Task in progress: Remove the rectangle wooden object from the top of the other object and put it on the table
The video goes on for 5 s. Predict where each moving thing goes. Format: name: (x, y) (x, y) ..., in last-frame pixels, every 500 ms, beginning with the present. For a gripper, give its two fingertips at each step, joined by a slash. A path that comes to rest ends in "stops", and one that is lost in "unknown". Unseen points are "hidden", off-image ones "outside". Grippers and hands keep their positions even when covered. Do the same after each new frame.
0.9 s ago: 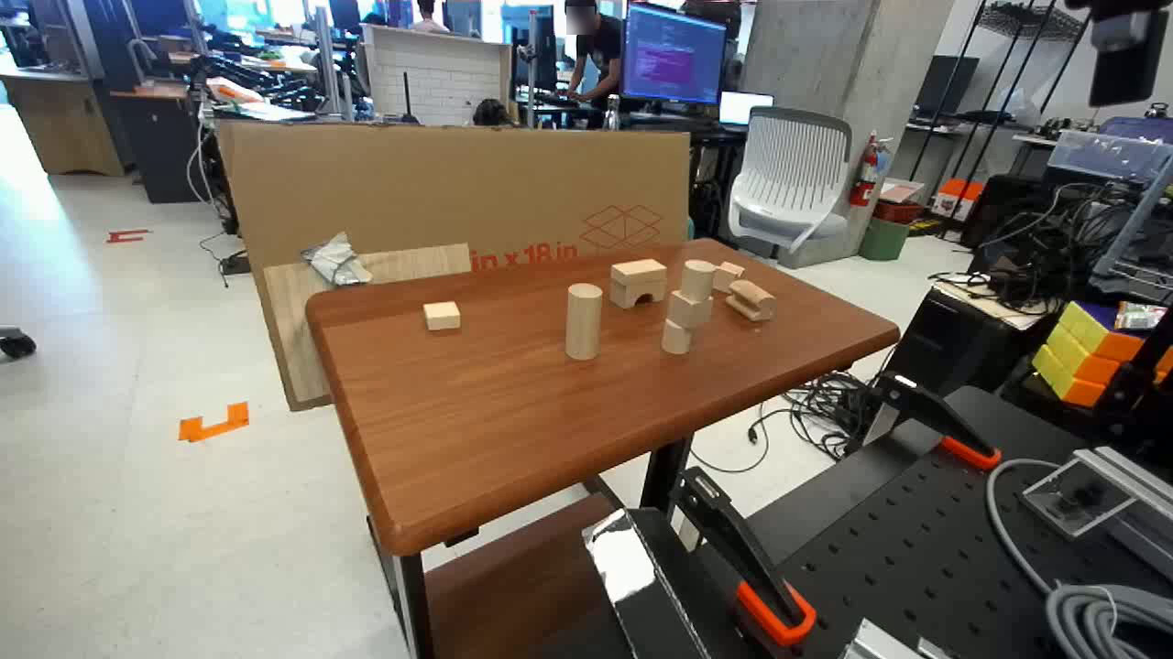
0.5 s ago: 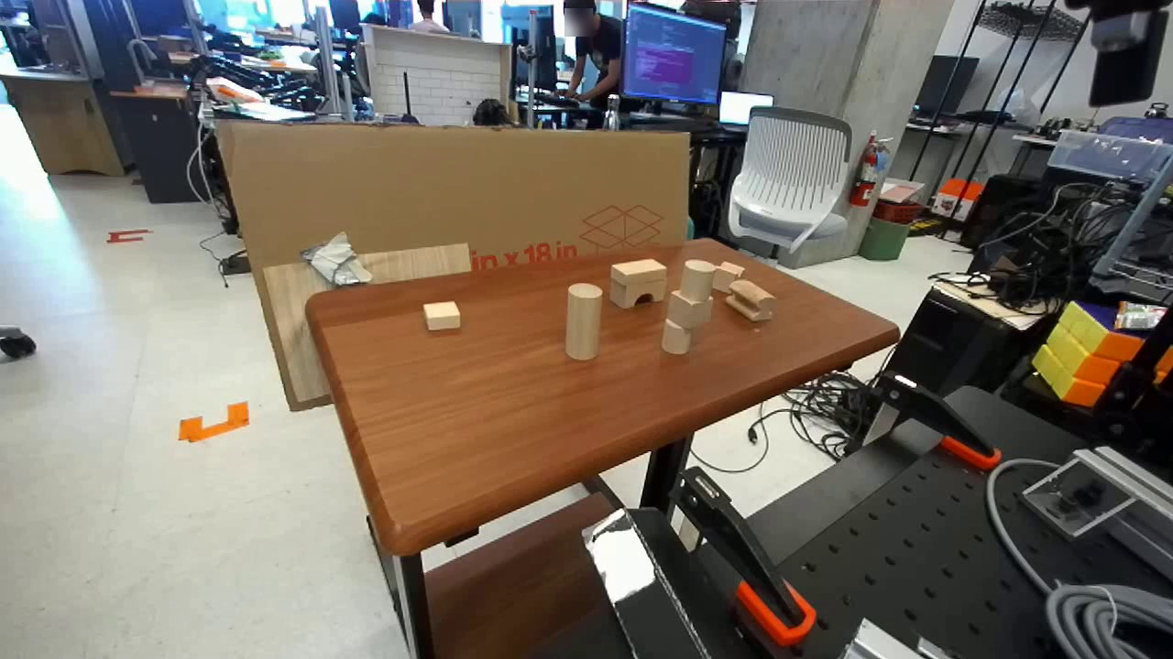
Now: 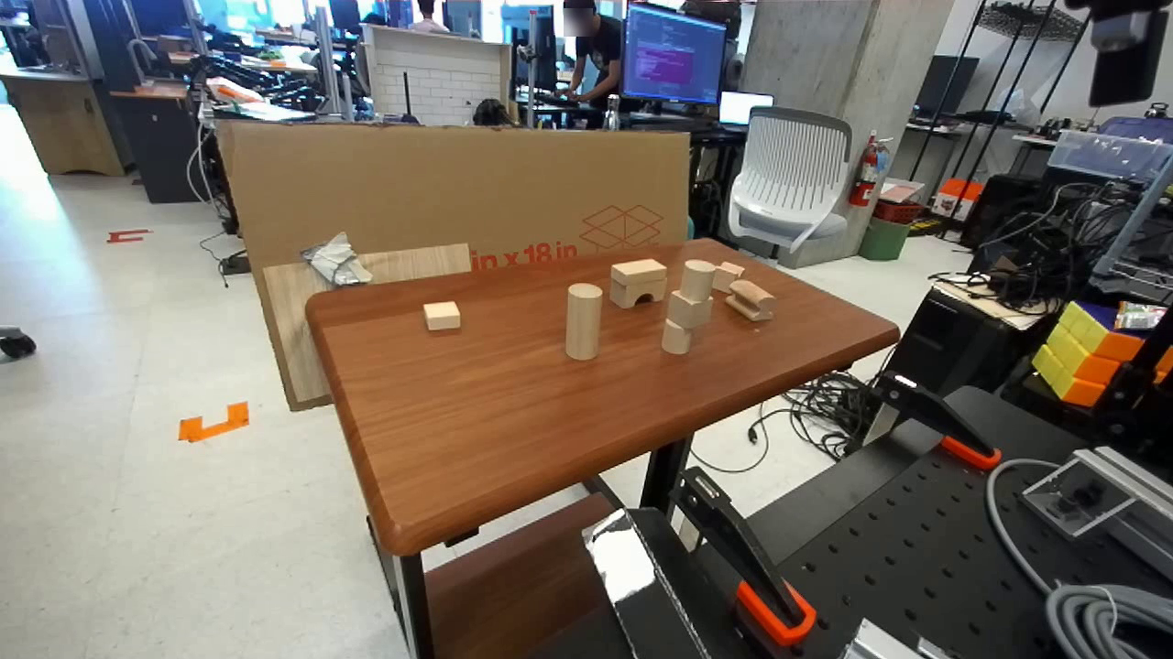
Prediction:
gripper: outside/(1141, 96) (1114, 78)/(1015, 83) (898, 79)/(810, 74) (771, 133)/(694, 129) (725, 180)/(659, 184) (695, 220)/(631, 227) (688, 246)/(629, 257) (676, 255)/(618, 268) (670, 257)/(612, 269) (654, 274)/(602, 287) (639, 267)/(598, 278)

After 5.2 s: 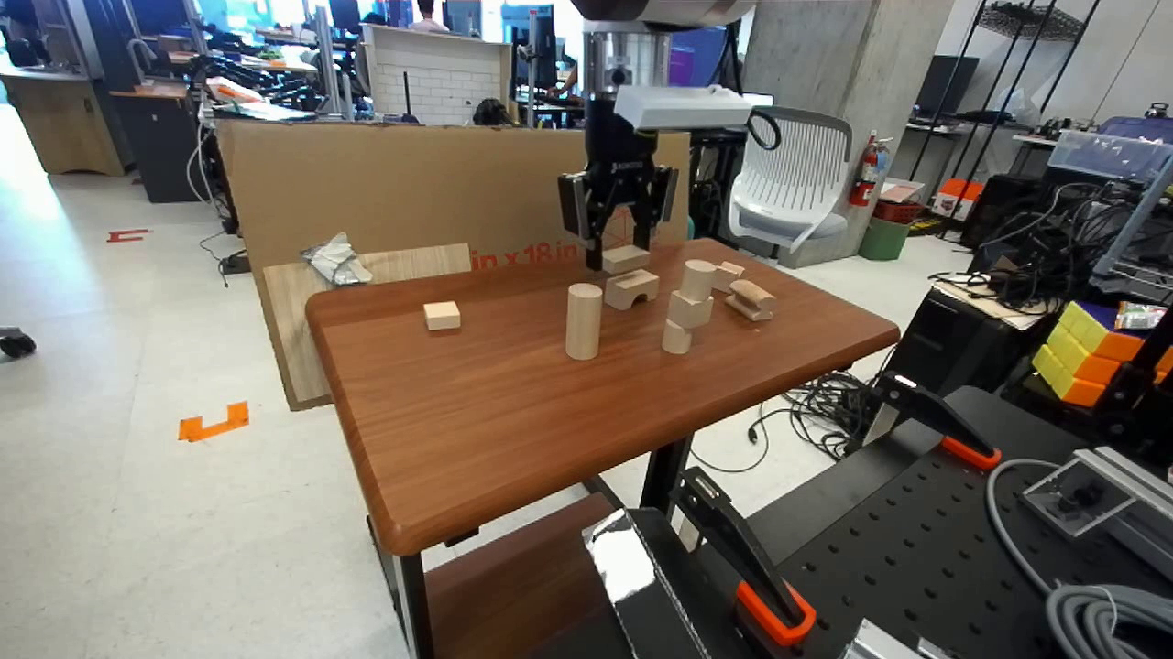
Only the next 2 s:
rectangular wooden block: (625, 260) (607, 232) (585, 260) (570, 275) (568, 276)
gripper: (638, 260)/(597, 271) (624, 229)/(581, 238) (599, 263)/(557, 273) (591, 270)/(542, 282) (586, 199)/(525, 209)

